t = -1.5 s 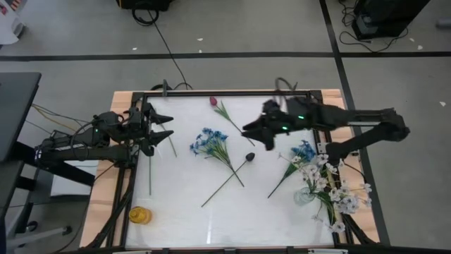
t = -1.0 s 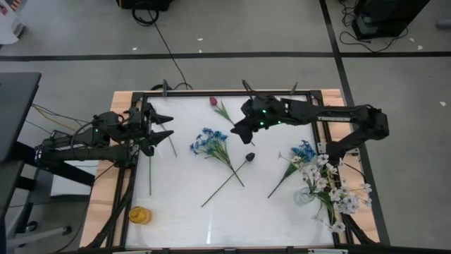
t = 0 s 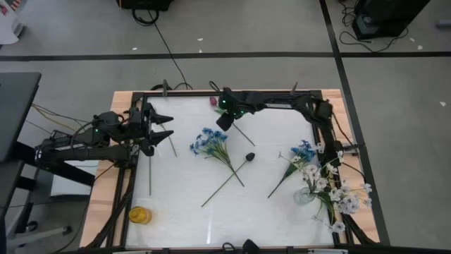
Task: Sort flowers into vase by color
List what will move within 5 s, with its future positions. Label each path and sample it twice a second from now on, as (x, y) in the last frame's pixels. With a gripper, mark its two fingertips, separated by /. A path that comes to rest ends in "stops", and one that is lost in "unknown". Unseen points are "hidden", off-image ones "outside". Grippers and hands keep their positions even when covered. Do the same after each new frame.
red tulip: (230, 120) (235, 122) (239, 124) (241, 125) (241, 125) (242, 126) (242, 126) (241, 123) (233, 113) (240, 114) (267, 144)
robot's right gripper: (225, 118)/(229, 114) (229, 120)/(233, 117) (238, 125)/(240, 124) (231, 119)/(235, 114) (224, 110)/(227, 107) (232, 122)/(235, 119) (239, 125)/(243, 120) (240, 128)/(243, 124) (231, 118)/(231, 118) (238, 103)/(238, 103) (267, 147)/(267, 147)

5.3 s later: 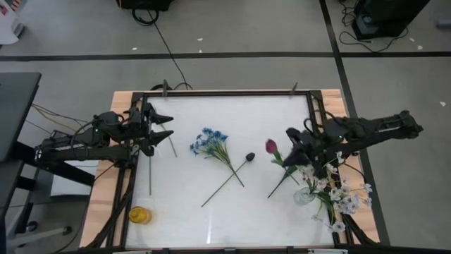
red tulip: (283, 163) (306, 171) (315, 182) (316, 189) (316, 193) stops
robot's left gripper: (174, 119)/(174, 131) (174, 119)/(174, 131) (174, 119)/(174, 131) (174, 119)/(174, 131) (174, 119)/(174, 131) (174, 119)/(174, 131) (174, 119)/(174, 131) (174, 119)/(174, 131) (172, 115)/(171, 127) (172, 115)/(170, 124) (164, 133)/(171, 133)
robot's right gripper: (282, 167)/(282, 167) (303, 175)/(303, 175) (310, 186)/(310, 186) (315, 193)/(313, 191) (327, 191)/(320, 187) (299, 149)/(297, 143) (253, 136)/(255, 132) (225, 141)/(227, 138) (217, 144)/(220, 141) (217, 145)/(219, 144) (220, 150)/(221, 149)

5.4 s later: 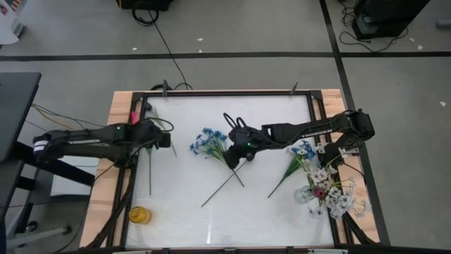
red tulip: (149, 158) (149, 158) (149, 158) (155, 151) (162, 145) (184, 138) (210, 132) (219, 136) (243, 129) (268, 148) (288, 161)
robot's left gripper: (157, 140)/(166, 140) (145, 140)/(153, 141) (144, 136)/(152, 137) (151, 136)/(151, 136) (164, 127)/(164, 127) (197, 108)/(198, 108) (214, 115)/(214, 116) (223, 122)/(223, 123) (219, 118)/(220, 123) (219, 123)/(219, 129) (226, 135)/(227, 141)
robot's right gripper: (223, 155)/(224, 154) (224, 157)/(225, 156) (226, 161)/(227, 160) (226, 160)/(227, 159) (224, 159)/(225, 158) (214, 156)/(218, 151) (216, 145)/(219, 139) (218, 139)/(219, 138) (241, 131)/(242, 130) (269, 155)/(269, 155) (293, 170)/(293, 169)

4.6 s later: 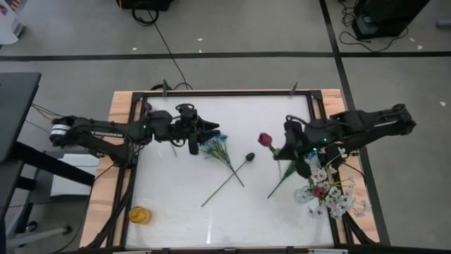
red tulip: (273, 154) (292, 163) (304, 162) (306, 167) (302, 171) (298, 174) (296, 174) (297, 172) (297, 171) (302, 167) (302, 175)
robot's left gripper: (220, 126)/(220, 132) (227, 137)/(228, 143) (228, 135)/(230, 140) (228, 134)/(230, 140) (228, 129)/(230, 135) stops
robot's right gripper: (275, 159)/(275, 158) (297, 171)/(297, 170) (307, 169)/(307, 169) (308, 173)/(307, 173) (307, 176)/(307, 176) (300, 181)/(300, 180) (298, 179)/(298, 178) (302, 177)/(301, 176) (303, 177)/(303, 177) (308, 175)/(308, 174) (307, 179)/(306, 178)

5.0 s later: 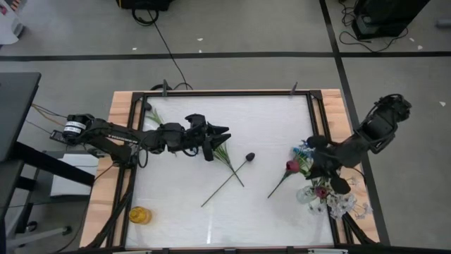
red tulip: (317, 193) (317, 193) (321, 198) (320, 201) stops
red tulip: (302, 175) (304, 171) (307, 180) (307, 182) (307, 180) (307, 179) (307, 179) (307, 179) (308, 179) (310, 179) (311, 181)
clear glass vase: (306, 195) (307, 195) (310, 198) (310, 201) stops
white flower bunch: (335, 192) (335, 193) (340, 197) (340, 199) (340, 199) stops
robot's left gripper: (229, 128)/(231, 134) (229, 127)/(231, 133) (229, 125)/(231, 131) (242, 134)/(243, 142) (276, 149)/(276, 158) (300, 167)/(297, 177) (301, 169)/(299, 178) (303, 164)/(301, 174) (302, 166)/(301, 175) (302, 166)/(301, 174) (302, 172)/(301, 177)
robot's right gripper: (307, 179)/(306, 178) (307, 178)/(306, 177) (310, 187)/(310, 186) (311, 188)/(311, 187) (308, 183)/(308, 182) (310, 186)/(310, 186) (309, 185)/(309, 184) (310, 185)/(310, 185) (309, 184)/(309, 183) (311, 186)/(310, 184) (313, 191)/(312, 188)

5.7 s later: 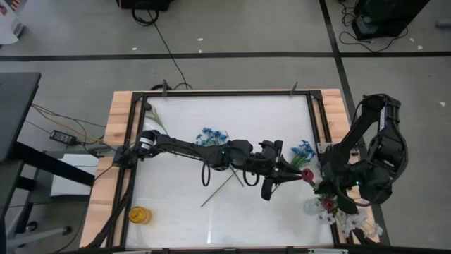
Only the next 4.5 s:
red tulip: (313, 184) (315, 186) (317, 177) (321, 156) (324, 140) (326, 142) (320, 143) (307, 141) (293, 139) (290, 150)
robot's left gripper: (302, 172)/(301, 177) (297, 175)/(297, 180) (297, 179)/(298, 188) (287, 172)/(289, 179) (259, 149)/(261, 157) (219, 141)/(223, 147) (200, 129)/(204, 136) (193, 123)/(196, 130) (193, 119)/(196, 126) (193, 119)/(196, 126)
robot's right gripper: (316, 192)/(316, 192) (317, 193)/(317, 192) (317, 189)/(317, 188) (318, 161)/(318, 160) (320, 146)/(320, 146) (332, 158)/(332, 158) (324, 143)/(324, 142) (313, 144)/(313, 144) (295, 144)/(296, 144) (304, 161)/(304, 161)

